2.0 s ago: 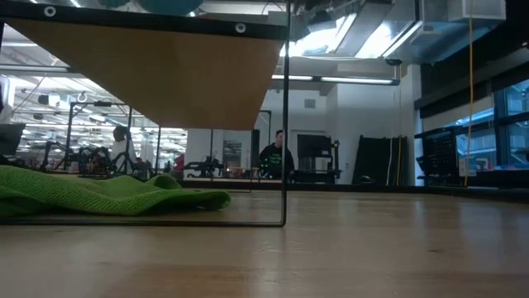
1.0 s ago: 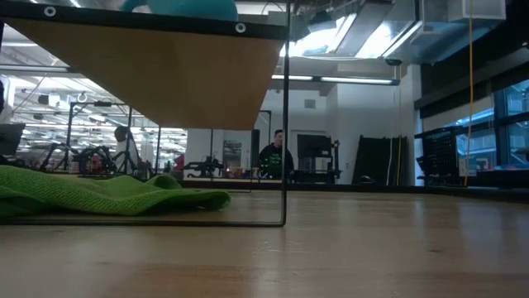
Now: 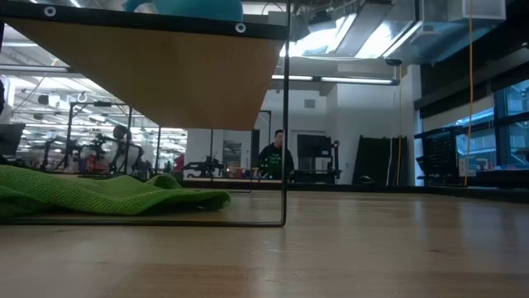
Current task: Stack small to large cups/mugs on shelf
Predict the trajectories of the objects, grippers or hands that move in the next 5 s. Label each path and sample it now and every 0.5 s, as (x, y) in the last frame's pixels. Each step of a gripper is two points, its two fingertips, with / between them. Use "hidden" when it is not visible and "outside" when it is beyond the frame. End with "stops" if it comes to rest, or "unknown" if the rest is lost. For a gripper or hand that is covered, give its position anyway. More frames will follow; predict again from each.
teal mug: (193, 7) (191, 7) (188, 7) (186, 7) (185, 7) (185, 7) (185, 7) (186, 7) (194, 7) (214, 8) (218, 9)
right gripper: outside outside outside outside outside outside (250, 17)/(224, 0) (258, 5)/(227, 0) (262, 6)/(230, 0) (271, 9)/(244, 0) (278, 13)/(240, 0)

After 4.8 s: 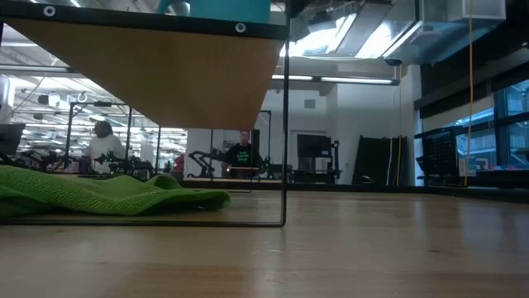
teal mug: (226, 9) (207, 9) (196, 8) (194, 8) (194, 8) (193, 8) (188, 8) (182, 8) stops
right gripper: (288, 17)/(264, 0) (261, 7)/(202, 0) (244, 8)/(160, 0) (236, 13)/(140, 6) (229, 14)/(139, 11) (223, 12)/(146, 14) (237, 16)/(142, 12) (250, 19)/(138, 11) outside outside outside

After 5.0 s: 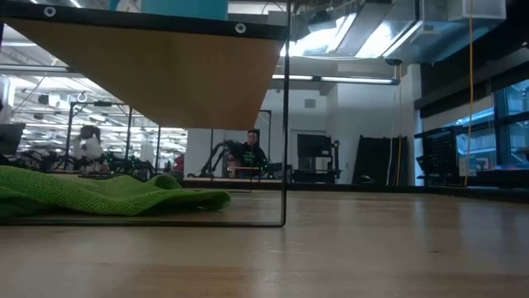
left gripper: outside outside (112, 43)/(88, 11) (112, 54)/(91, 15) (107, 70)/(86, 30) (107, 87)/(83, 48) (108, 94)/(83, 56) stops
right gripper: outside outside (383, 53)/(348, 2) (384, 55)/(348, 0) (382, 48)/(360, 0) (382, 48)/(360, 0) (381, 48)/(360, 0) (391, 38)/(382, 0) (412, 69)/(405, 0) (416, 79)/(407, 11) (422, 83)/(409, 19)

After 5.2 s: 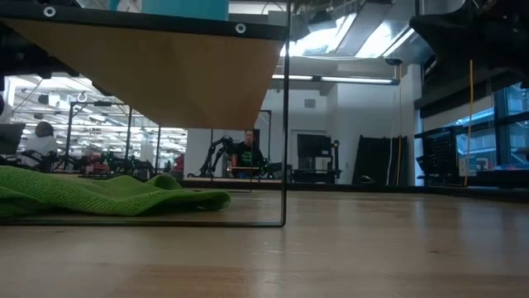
right gripper: (425, 84)/(410, 22) (425, 89)/(406, 31) (428, 69)/(418, 0) (428, 62)/(425, 0) (429, 70)/(424, 2) (427, 77)/(424, 10) (427, 76)/(419, 17) (428, 78)/(421, 24) (431, 82)/(427, 31) (433, 86)/(433, 38) (433, 89)/(432, 42)

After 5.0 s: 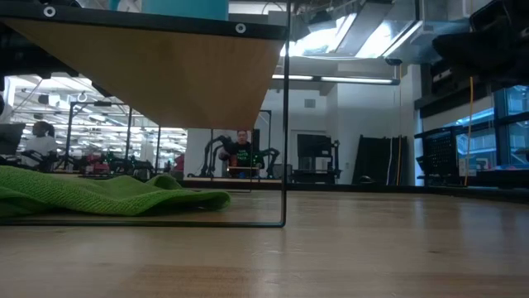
right gripper: (433, 89)/(432, 42) (433, 86)/(432, 39) (432, 88)/(431, 42) (432, 90)/(431, 45) (431, 93)/(431, 52) (431, 95)/(429, 56) stops

